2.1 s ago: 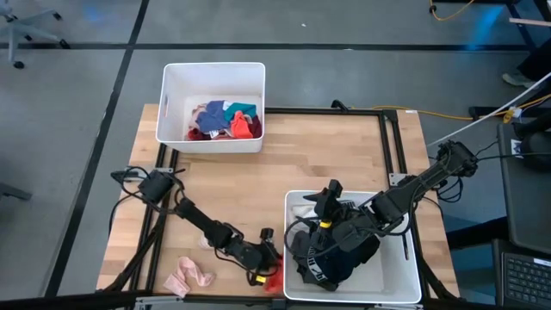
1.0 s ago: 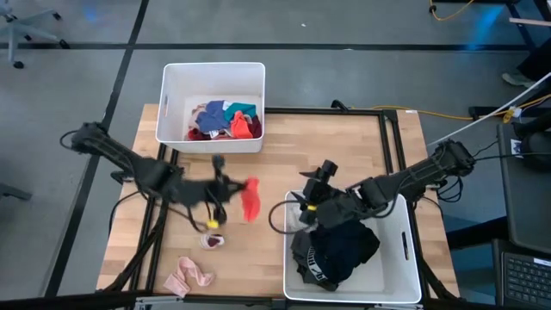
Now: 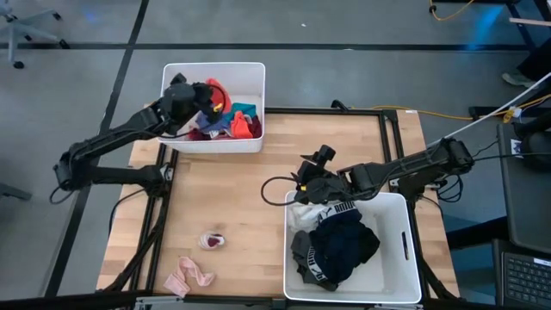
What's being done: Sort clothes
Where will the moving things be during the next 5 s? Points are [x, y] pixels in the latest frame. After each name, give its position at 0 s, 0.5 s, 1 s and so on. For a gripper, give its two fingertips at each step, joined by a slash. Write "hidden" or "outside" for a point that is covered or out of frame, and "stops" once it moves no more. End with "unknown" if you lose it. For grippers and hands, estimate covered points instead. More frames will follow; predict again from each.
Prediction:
red sock: [217, 96] [210, 107] stops
pink sock: [187, 276] [187, 276] [187, 276] [187, 276] [187, 276] [187, 276] [188, 277] [194, 274] [207, 265] [220, 257] [221, 203]
robot's left gripper: [210, 87]/[212, 89] [212, 88]/[220, 97] [237, 142]/[238, 155] [223, 183]/[221, 196] [209, 212]/[207, 224] [184, 249]/[184, 262] [180, 268]/[180, 281] [183, 270]/[180, 283] [194, 260]/[193, 265] [200, 256]/[200, 257] [216, 228]/[216, 229]
robot's right gripper: [292, 171]/[301, 156] [291, 173]/[300, 157] [300, 197]/[309, 179] [306, 224]/[313, 204] [306, 234]/[310, 213] [305, 245]/[306, 223] stops

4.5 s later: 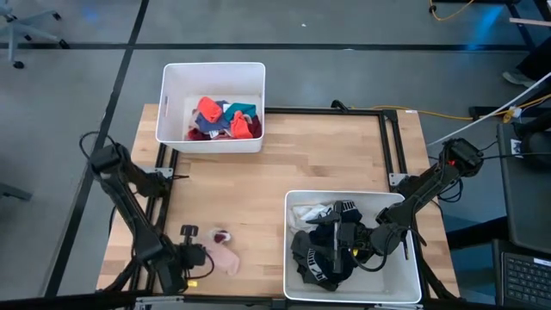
pink sock: [220, 257] [221, 203] [223, 150] [220, 113] [220, 114] [222, 124] stops
pale sock with maroon toe: [220, 236] [219, 235] [219, 234] [219, 233] [219, 233] [219, 233] [219, 233] [219, 233] [220, 232] [227, 227] [236, 190]
pale sock with maroon toe: [220, 236] [219, 235] [219, 234] [219, 233] [219, 233] [219, 233] [219, 233] [219, 233] [220, 232] [227, 227] [236, 190]
robot's left gripper: [200, 256]/[200, 257] [216, 228]/[216, 229] [223, 158]/[223, 158] [210, 102]/[211, 103] [214, 99]/[221, 108] [230, 171]/[231, 183] [222, 214]/[222, 225] [224, 225]/[225, 236] [224, 228]/[224, 233] [230, 223]/[230, 223] [235, 187]/[235, 187]
robot's right gripper: [305, 245]/[306, 223] [305, 245]/[306, 223] [305, 245]/[306, 223] [305, 245]/[306, 223] [305, 244]/[306, 223] [305, 244]/[306, 223] [305, 244]/[306, 223] [305, 244]/[306, 223] [305, 244]/[306, 223] [301, 239]/[303, 217] [275, 214]/[277, 195]

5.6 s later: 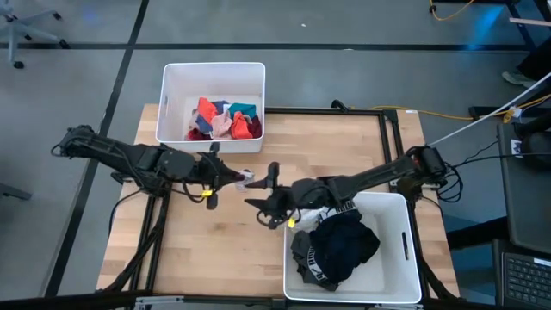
pale sock with maroon toe: [244, 179] [244, 176] [242, 173] [244, 173] [237, 167] [233, 172] [231, 181] [231, 199] [237, 195] stops
pale sock with maroon toe: [244, 179] [244, 176] [242, 173] [243, 173] [236, 165] [232, 168] [231, 179] [234, 194] [249, 182] stops
robot's left gripper: [244, 177]/[244, 177] [245, 180]/[245, 181] [245, 181]/[245, 182] [247, 181]/[247, 182] [233, 168]/[233, 168] [229, 162]/[229, 163] [227, 182]/[227, 183] [231, 192]/[231, 194] [230, 189]/[230, 199] [232, 198]/[233, 207] [236, 204]/[236, 208]
robot's right gripper: [245, 200]/[245, 186] [245, 193]/[244, 181] [244, 183]/[244, 177] [247, 180]/[247, 180] [252, 186]/[252, 186] [244, 190]/[245, 188] [248, 198]/[250, 183] [254, 205]/[255, 190] [256, 208]/[257, 193] [256, 211]/[257, 197] [256, 213]/[256, 199]

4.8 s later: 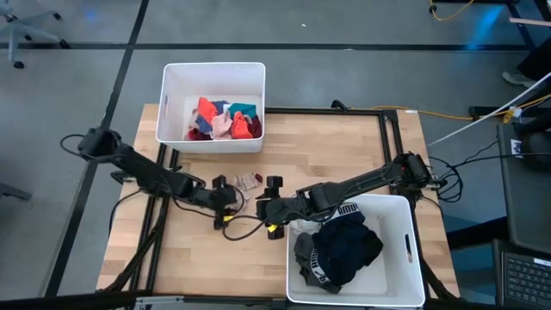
red sock: [208, 108] [208, 108] [208, 108] [208, 108] [208, 108] [208, 108] [206, 108] [196, 115] [195, 132] [194, 137] [193, 139]
pink sock: [221, 125] [221, 125] [221, 125] [221, 125] [221, 125] [221, 125] [221, 125] [221, 137] [220, 131] stops
pale sock with maroon toe: [238, 197] [238, 197] [239, 188] [227, 144] [210, 108] [211, 111] [210, 115] [208, 132] stops
robot's left gripper: [237, 202]/[237, 211] [237, 206]/[237, 207] [237, 201]/[237, 201] [219, 141]/[219, 142] [205, 102]/[206, 103] [204, 98]/[211, 103] [232, 139]/[234, 150] [240, 166]/[243, 177] [235, 157]/[238, 168] [236, 172]/[234, 185] [241, 187]/[243, 197]

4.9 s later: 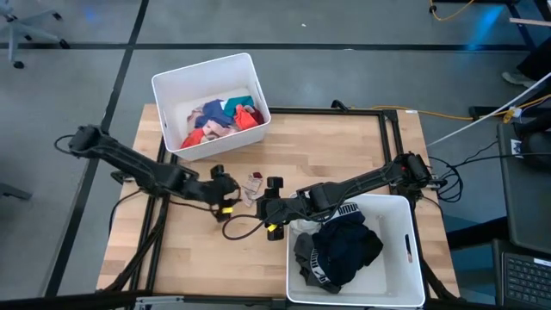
pale sock with maroon toe: [251, 188] [251, 188] [244, 174] [235, 158] [225, 141] [209, 125] [200, 120] [197, 121] stops
robot's left gripper: [240, 189]/[242, 200] [244, 187]/[247, 196] [244, 193]/[244, 194] [243, 191]/[243, 192] [215, 131]/[215, 132] [195, 114]/[196, 116] [203, 120]/[210, 127] [205, 119]/[212, 127] [215, 125]/[221, 133] [223, 131]/[229, 140] [232, 137]/[237, 146]
robot's right gripper: [256, 214]/[257, 200] [257, 214]/[257, 200] [257, 214]/[258, 200] [259, 211]/[260, 197] [272, 200]/[273, 185] [290, 168]/[294, 154] [301, 154]/[307, 142] [302, 154]/[308, 142] [320, 147]/[324, 134] [340, 160]/[345, 149] [338, 160]/[342, 148]

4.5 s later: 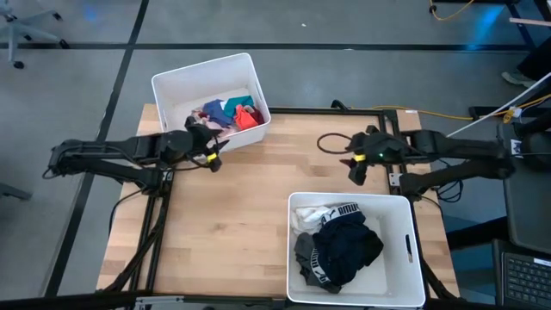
robot's left gripper: [223, 131]/[229, 140] [232, 137]/[237, 146] [229, 149]/[230, 154] [227, 164]/[227, 164] [226, 165]/[226, 165] [224, 164]/[224, 164] [221, 163]/[221, 163] [220, 164]/[220, 164] [213, 149]/[213, 149] [216, 152]/[216, 152] [223, 184]/[223, 184]
robot's right gripper: [340, 160]/[345, 149] [338, 160]/[342, 148] [337, 147]/[339, 141] [336, 149]/[336, 148] [338, 153]/[338, 153] [344, 156]/[344, 156] stops

